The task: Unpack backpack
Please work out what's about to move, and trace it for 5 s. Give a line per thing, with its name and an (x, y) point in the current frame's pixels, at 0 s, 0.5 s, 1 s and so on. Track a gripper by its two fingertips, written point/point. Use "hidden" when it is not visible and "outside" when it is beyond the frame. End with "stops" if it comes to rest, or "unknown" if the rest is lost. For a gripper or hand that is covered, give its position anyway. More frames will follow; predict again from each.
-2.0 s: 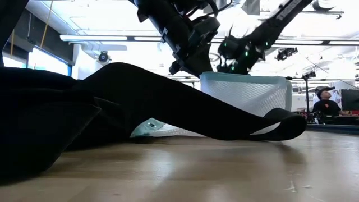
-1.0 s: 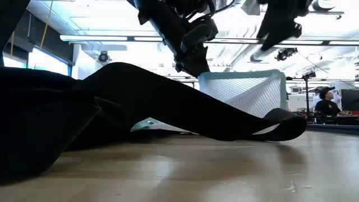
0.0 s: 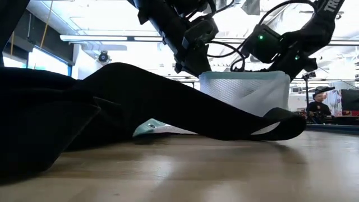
white mesh pouch with mint trim: (230, 108) (223, 105) (222, 105) (222, 105) (222, 105) (223, 105) (224, 104) (225, 104) (224, 104) (224, 102) (221, 103)
robot's left gripper: (214, 83)/(214, 83) (208, 87)/(208, 87) (205, 88)/(205, 88) (205, 88)/(205, 88) (206, 88)/(206, 88) (206, 88)/(206, 88) (210, 85)/(210, 85) (211, 84)/(211, 84) (210, 85)/(210, 85) (212, 69)/(212, 69) (205, 75)/(205, 75)
robot's right gripper: (231, 128)/(236, 131) (237, 110)/(238, 111) (281, 70)/(281, 70) (259, 82)/(260, 82) (231, 109)/(234, 111) (226, 83)/(235, 89) (236, 36)/(242, 47) (251, 46)/(257, 60) (252, 49)/(258, 65) (260, 60)/(265, 78) (254, 69)/(259, 83)

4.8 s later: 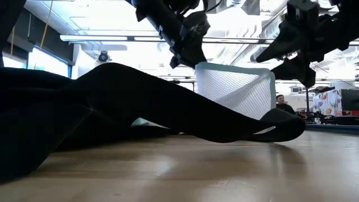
white mesh pouch with mint trim: (222, 102) (219, 103) (219, 105) (221, 106) (216, 108) (211, 109) (210, 109) (209, 108) (211, 109) stops
small pale rectangular item: hidden hidden hidden hidden hidden hidden hidden (253, 82) (270, 97) hidden hidden
robot's left gripper: (209, 72)/(209, 72) (203, 76)/(203, 76) (200, 77)/(200, 77) (200, 77)/(200, 77) (192, 86)/(192, 86) (192, 87)/(192, 87) (190, 88)/(190, 88) (191, 88)/(191, 88) (194, 86)/(194, 86) (198, 84)/(198, 84) (198, 84)/(198, 84)
robot's right gripper: (256, 62)/(260, 78) (249, 79)/(255, 90) (222, 103)/(228, 107) (201, 119)/(210, 121) (196, 122)/(206, 123) (197, 131)/(202, 133) (215, 114)/(219, 116) (275, 71)/(278, 76) (257, 110)/(264, 114) (233, 117)/(249, 123) (234, 85)/(245, 93)

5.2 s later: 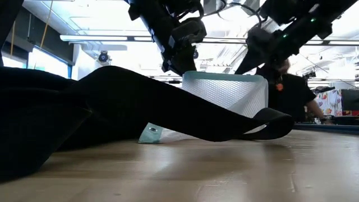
robot's right gripper: (235, 76)/(242, 89) (234, 119)/(241, 125) (229, 129)/(235, 132) (246, 94)/(246, 94) (272, 90)/(272, 90) (233, 101)/(233, 101) (220, 100)/(225, 103) (216, 67)/(223, 74) (226, 40)/(231, 53) (248, 28)/(251, 45) (246, 66)/(248, 76)

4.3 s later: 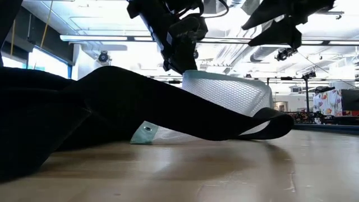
robot's left gripper: (199, 82)/(199, 82) (199, 82)/(199, 82) (199, 82)/(199, 82) (199, 82)/(199, 82) (198, 83)/(198, 83) (192, 87)/(192, 87) stops
robot's right gripper: (242, 30)/(248, 45) (252, 40)/(252, 54) (238, 103)/(240, 108) (241, 108)/(235, 112) (236, 124)/(223, 121) (248, 131)/(243, 131) (239, 98)/(231, 100) (250, 111)/(232, 112) (248, 122)/(226, 119) (245, 133)/(230, 131) (248, 112)/(231, 116)

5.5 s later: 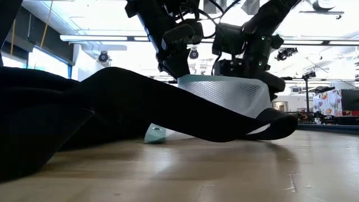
white mesh pouch with mint trim: (213, 110) (212, 111) (211, 111) (209, 109) (207, 108) (207, 108) (208, 109) (216, 104) (226, 97) (235, 91) (241, 94)
flat white box: hidden hidden hidden (236, 103) (266, 77) (289, 106) hidden hidden hidden hidden hidden
robot's left gripper: (191, 87)/(191, 87) (191, 87)/(191, 87) (191, 87)/(191, 87) (189, 89)/(189, 89) (182, 91)/(182, 91) (182, 91)/(182, 91) (183, 91)/(183, 91) (186, 90)/(186, 90) (223, 62)/(223, 62) (226, 58)/(226, 58) (231, 46)/(231, 45)
robot's right gripper: (243, 124)/(227, 123) (231, 137)/(215, 133) (234, 144)/(222, 142) (233, 130)/(231, 131) (262, 75)/(255, 89) (294, 115)/(299, 119) (253, 108)/(272, 111) (243, 97)/(254, 106) (255, 74)/(260, 94) (271, 79)/(272, 98) (245, 127)/(249, 131)

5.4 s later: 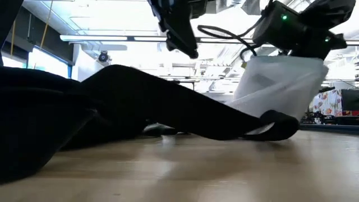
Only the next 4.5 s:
white mesh pouch with mint trim: (254, 104) (270, 89) (260, 100) (258, 112) (261, 114) (261, 114) (261, 114) (261, 114) (254, 113) (245, 111)
black backpack: (75, 117) (75, 117) (75, 117) (72, 116) (68, 115) stops
robot's left gripper: (194, 56)/(195, 50) (174, 81)/(174, 74) (188, 104)/(191, 97) (161, 132)/(164, 130) (163, 129)/(165, 126) (177, 85)/(178, 82) (189, 72)/(191, 68) (209, 43)/(210, 41) (193, 52)/(194, 50) (192, 52)/(192, 51)
robot's right gripper: (255, 134)/(266, 137) (260, 104)/(267, 113) (250, 62)/(259, 80) (322, 44)/(309, 76) (327, 89)/(320, 100) (259, 71)/(261, 92) (226, 39)/(236, 56) (282, 59)/(282, 71) (328, 89)/(296, 96) (283, 97)/(269, 95)

